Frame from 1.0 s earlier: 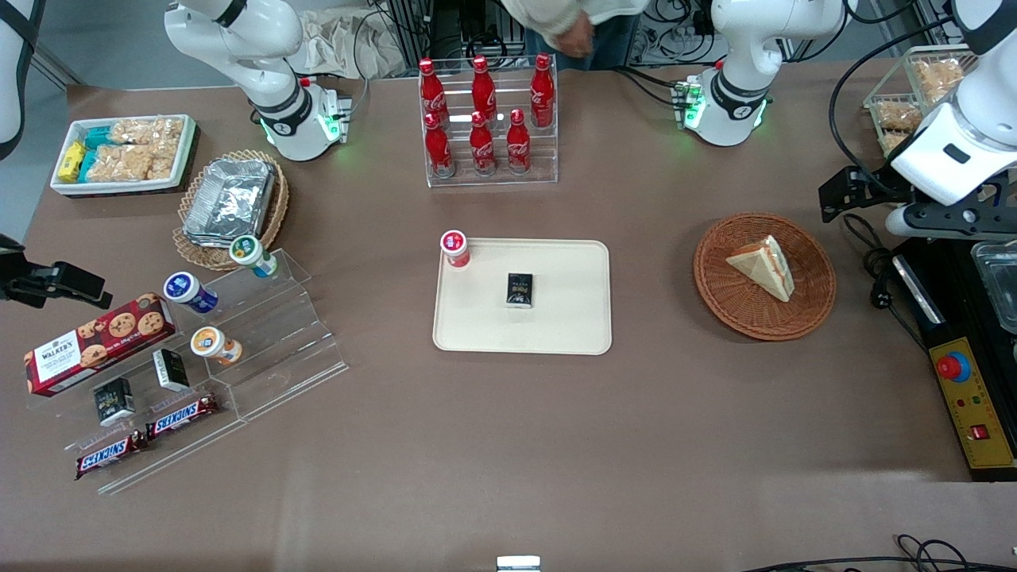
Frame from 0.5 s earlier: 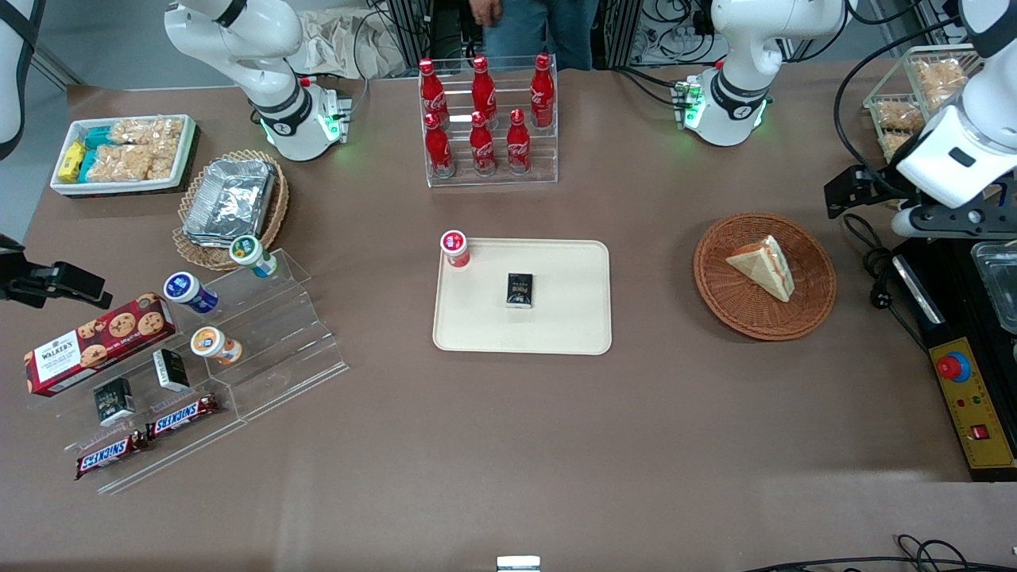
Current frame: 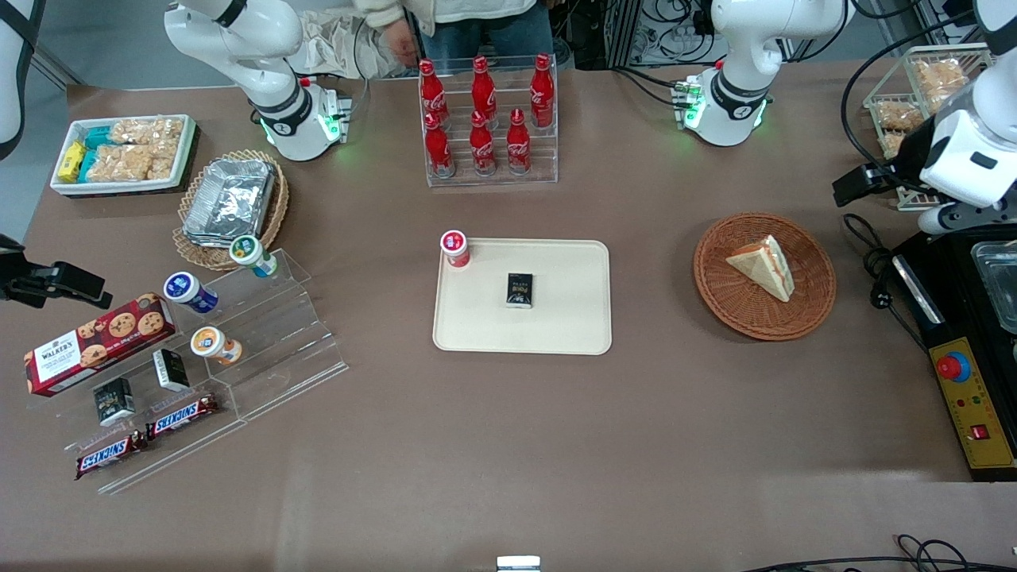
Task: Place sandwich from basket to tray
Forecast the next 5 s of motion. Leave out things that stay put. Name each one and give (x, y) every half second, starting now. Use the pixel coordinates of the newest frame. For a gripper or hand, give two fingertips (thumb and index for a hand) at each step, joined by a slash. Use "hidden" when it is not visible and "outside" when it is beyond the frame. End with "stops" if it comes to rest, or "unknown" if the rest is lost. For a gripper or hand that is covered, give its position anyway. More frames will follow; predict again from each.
wrapped triangular sandwich: (763, 265) (763, 265) (763, 265) (763, 265) (763, 265) (763, 265) (763, 265) (776, 257) (777, 247) (701, 232) (613, 251)
human hand: (413, 52)/(408, 64) (412, 57)/(405, 67) (467, 36)/(461, 46) (470, 35)/(463, 44) (462, 38)/(456, 47) (454, 41)/(448, 51) (447, 45)/(440, 54) (482, 39)/(476, 49) (498, 34)/(493, 44) (405, 29)/(399, 38) (423, 19)/(418, 29)
gripper: (838, 202)/(898, 187) (815, 182)/(862, 156) (803, 187)/(842, 158) (782, 214)/(815, 186) (761, 251)/(789, 223) (750, 267)/(776, 240) (751, 269)/(771, 248) (763, 268)/(772, 258) (782, 231)/(791, 227) (696, 211)/(707, 211) (612, 227)/(621, 228)

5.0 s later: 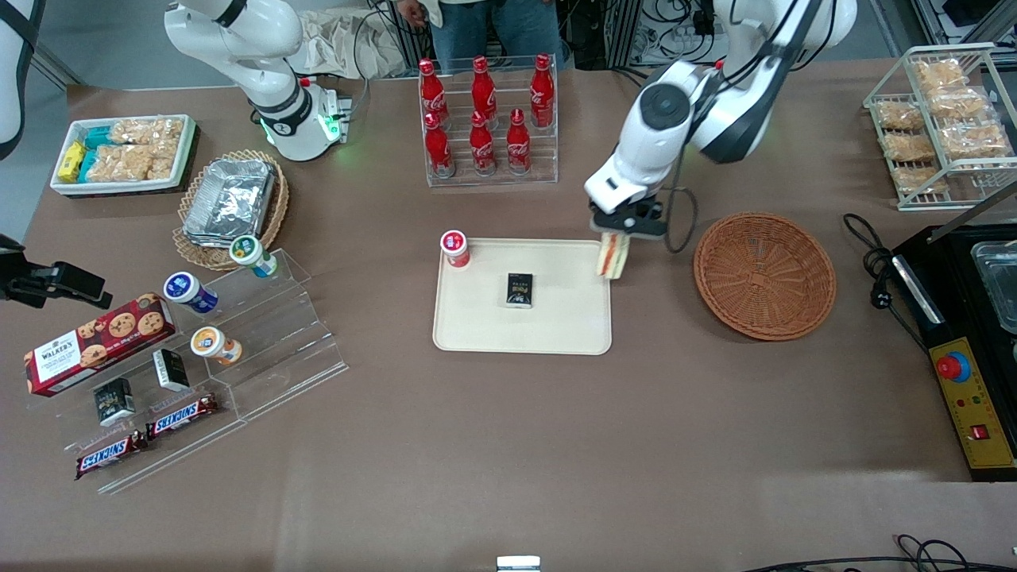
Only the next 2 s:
wrapped triangular sandwich: (613, 251) (596, 275) stops
human hand: (423, 19)/(418, 29) (469, 41)/(461, 51) (566, 27)/(560, 36) (577, 27)/(571, 36) (580, 26)/(574, 35)
gripper: (612, 227)/(621, 228) (593, 255)/(602, 256) (585, 263)/(603, 265) (577, 262)/(620, 264) (606, 279)/(659, 277)

